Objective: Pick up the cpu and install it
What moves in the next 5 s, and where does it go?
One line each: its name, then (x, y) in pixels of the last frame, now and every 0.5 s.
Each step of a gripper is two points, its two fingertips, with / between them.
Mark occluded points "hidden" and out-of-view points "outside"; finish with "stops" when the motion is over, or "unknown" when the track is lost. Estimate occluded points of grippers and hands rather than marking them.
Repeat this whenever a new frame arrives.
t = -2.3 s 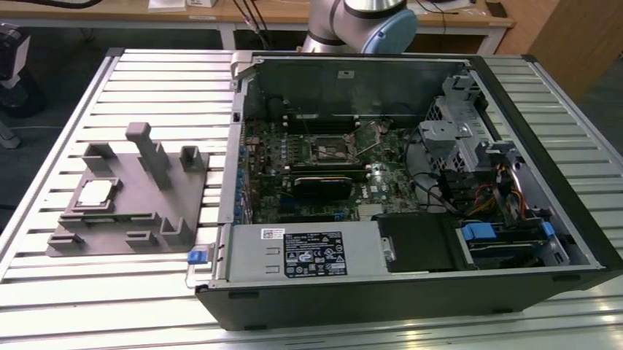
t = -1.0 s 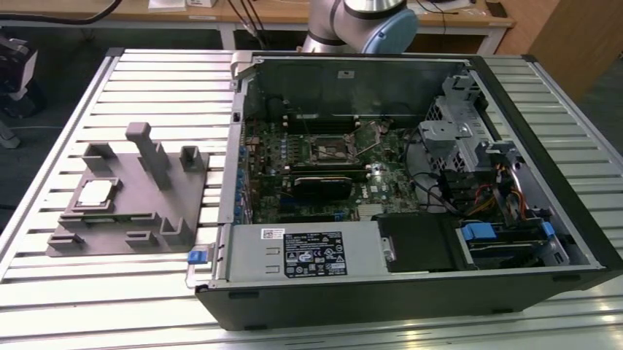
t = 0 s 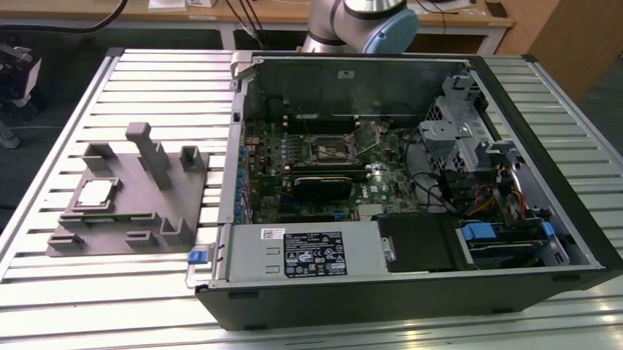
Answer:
gripper: (41, 130)/(40, 130) (42, 132)/(41, 132) (50, 134)/(35, 134) (59, 137)/(27, 136) (64, 141)/(28, 140) (67, 144)/(31, 143) (68, 146)/(32, 145) (70, 148)/(34, 147) (72, 151)/(37, 151) (79, 155)/(44, 155) (83, 159)/(48, 159)

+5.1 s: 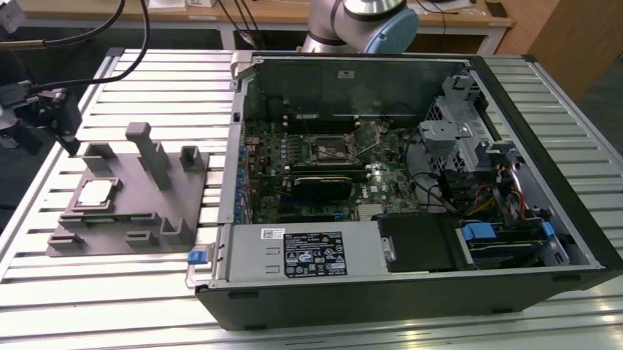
gripper: (83, 159)/(49, 160) (86, 163)/(52, 164) (89, 167)/(56, 167) (92, 170)/(58, 171) (96, 173)/(58, 174) (98, 175)/(60, 177) (99, 177)/(61, 178) (100, 178)/(62, 179) (101, 180)/(64, 182) (104, 183)/(68, 185) (108, 186)/(72, 188)

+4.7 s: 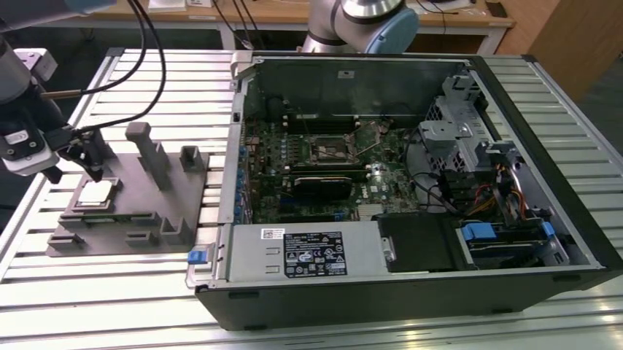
gripper: (106, 185)/(69, 186) (109, 187)/(73, 189) (111, 191)/(76, 192) (113, 193)/(79, 194) (116, 194)/(81, 196) (117, 196)/(83, 197) (118, 197)/(84, 199) (119, 198)/(85, 200) (119, 199)/(85, 200) (120, 200)/(86, 201) (117, 201)/(90, 202)

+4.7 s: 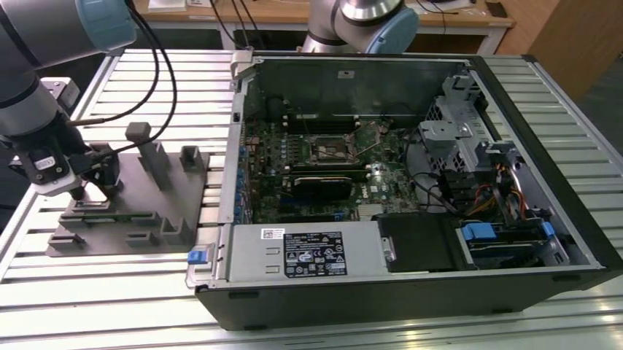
silver square CPU: (95, 192) (95, 192) (95, 192) (92, 189) (89, 186) (87, 183) (84, 180) (81, 176) (78, 173) (76, 171) (74, 168)
gripper: (118, 200)/(88, 201) (117, 201)/(91, 202) (117, 200)/(91, 201) (115, 198)/(88, 199) (113, 195)/(86, 196) (110, 191)/(82, 192) (107, 188)/(79, 189) (105, 185)/(77, 186) (103, 183)/(75, 184) (101, 181)/(73, 182) (100, 179)/(71, 180)

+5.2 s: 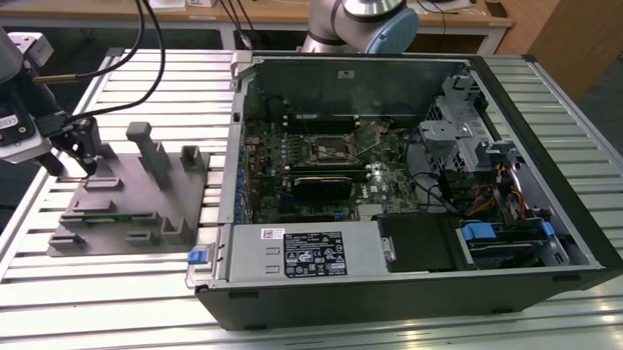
silver square CPU: (73, 167) (71, 165) (69, 163) (68, 161) (66, 159) (64, 157) (62, 155) (61, 153) (59, 151) (56, 149) (54, 146)
gripper: (99, 178)/(70, 179) (97, 176)/(68, 177) (96, 174)/(67, 175) (95, 172)/(65, 173) (93, 170)/(63, 171) (91, 168)/(61, 169) (90, 166)/(60, 167) (88, 164)/(58, 165) (87, 162)/(56, 163) (85, 160)/(54, 161) (83, 158)/(52, 159)

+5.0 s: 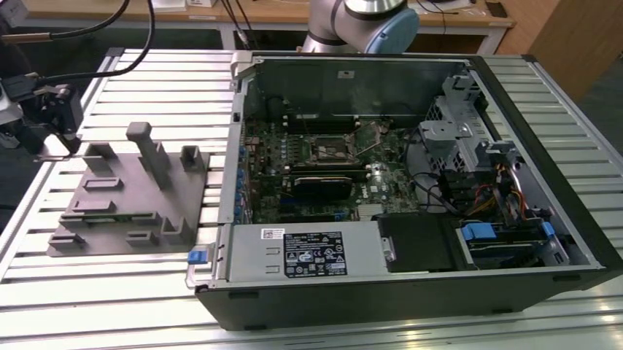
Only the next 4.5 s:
silver square CPU: (54, 146) (50, 142) (47, 138) (44, 134) (39, 129) (35, 124) (32, 121) (29, 117) (25, 112) (19, 105)
gripper: (83, 158)/(52, 159) (81, 155)/(49, 156) (78, 151)/(46, 152) (74, 147)/(42, 147) (70, 141)/(36, 142) (67, 137)/(33, 138) (65, 135)/(31, 135) (63, 132)/(28, 133) (59, 127)/(24, 128) (54, 121)/(19, 122)

